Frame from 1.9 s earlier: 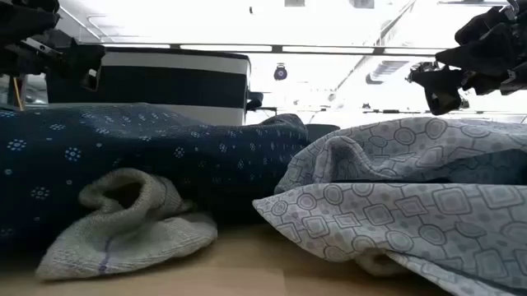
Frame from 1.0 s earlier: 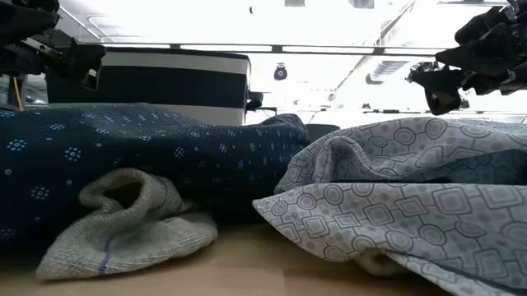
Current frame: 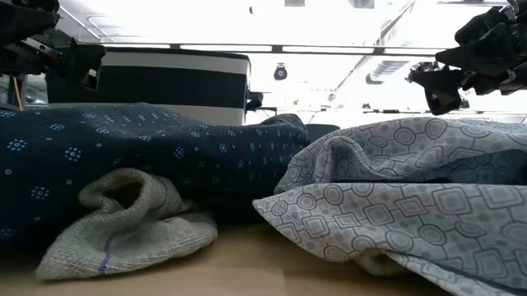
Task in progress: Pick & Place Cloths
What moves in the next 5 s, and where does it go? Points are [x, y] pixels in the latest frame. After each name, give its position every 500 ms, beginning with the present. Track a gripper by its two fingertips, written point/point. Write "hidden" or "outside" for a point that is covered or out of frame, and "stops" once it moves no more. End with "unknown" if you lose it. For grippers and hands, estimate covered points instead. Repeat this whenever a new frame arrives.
robot's left gripper: [98, 42]/[43, 8] [96, 34]/outside [136, 24]/[108, 1] [178, 24]/outside outside [137, 43]/outside [136, 81]/[126, 30] [171, 104]/[172, 79] [164, 163]/[169, 160] [161, 188]/[167, 191] [158, 208]/[158, 210]

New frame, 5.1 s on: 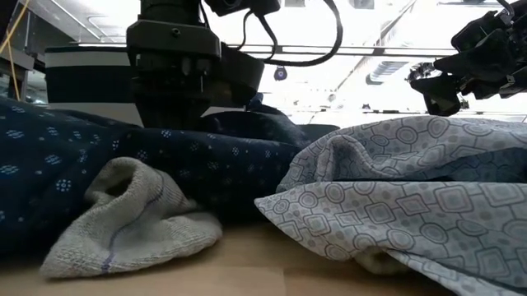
navy floral-patterned cloth: [142, 173] [134, 120] [127, 67] [111, 16] hidden hidden hidden hidden [108, 1] [121, 2] [168, 18]
gray striped sock: [130, 224] [119, 220] [108, 215] [104, 213] stops
robot's left gripper: [157, 212]/[157, 214] [161, 170]/[160, 169] [162, 0]/outside outside outside outside outside outside outside outside outside

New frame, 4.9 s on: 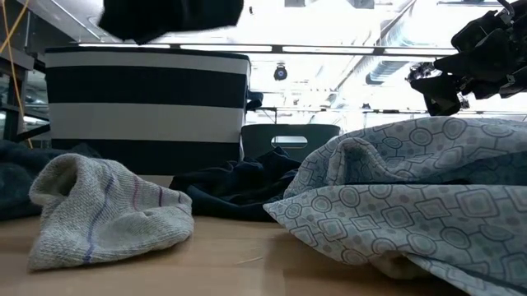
navy floral-patterned cloth: [169, 8] [167, 59] hidden hidden hidden hidden hidden hidden hidden hidden hidden
robot's left gripper: outside [172, 42]/[172, 42] [170, 82]/[170, 82] [169, 86]/[170, 83] [169, 45]/[170, 38] outside outside [37, 9]/[37, 9] outside [13, 133]/outside [4, 174]/outside

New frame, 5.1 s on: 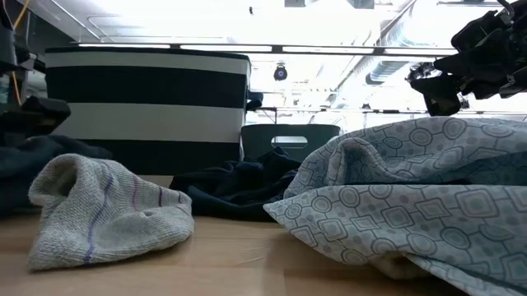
dark blue-gray garment: [38, 173] [41, 168] [76, 82] [178, 25] [243, 2] hidden hidden [262, 1] hidden [249, 1] [249, 1]
robot's left gripper: outside outside [58, 27]/[53, 25] outside outside outside outside outside outside outside outside
robot's right gripper: [432, 69]/[411, 87] [432, 70]/[411, 87] [432, 69]/[411, 87] [423, 72]/[406, 87] [407, 82]/[398, 94] [428, 13]/[409, 42] outside/[416, 1] outside outside outside outside

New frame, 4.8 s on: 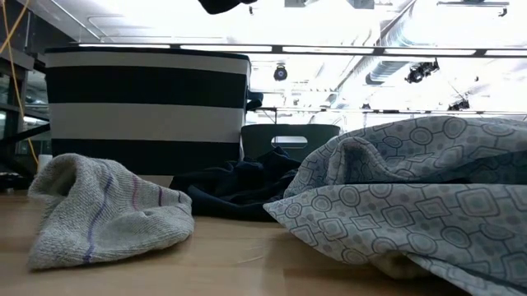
dark blue-gray garment: [249, 1] hidden [288, 2] [270, 3] [298, 17] [336, 55] [364, 90] [377, 116] [381, 133] hidden hidden
robot's right gripper: outside outside outside outside outside [349, 41]/[349, 41] [353, 83]/[353, 83] [372, 119]/[372, 119] [375, 143]/[375, 143] [374, 148]/[375, 148] [365, 147]/[365, 147]

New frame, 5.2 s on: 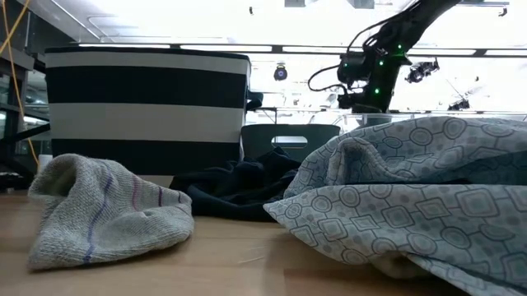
robot's right gripper: [363, 150]/[363, 150] [365, 159]/[366, 158] [363, 154]/[369, 152] [364, 126]/[377, 128] [371, 86]/[388, 99] [435, 77]/[462, 89] [455, 75]/[487, 82] [474, 78]/[518, 80] [477, 99]/outside [502, 139]/outside outside

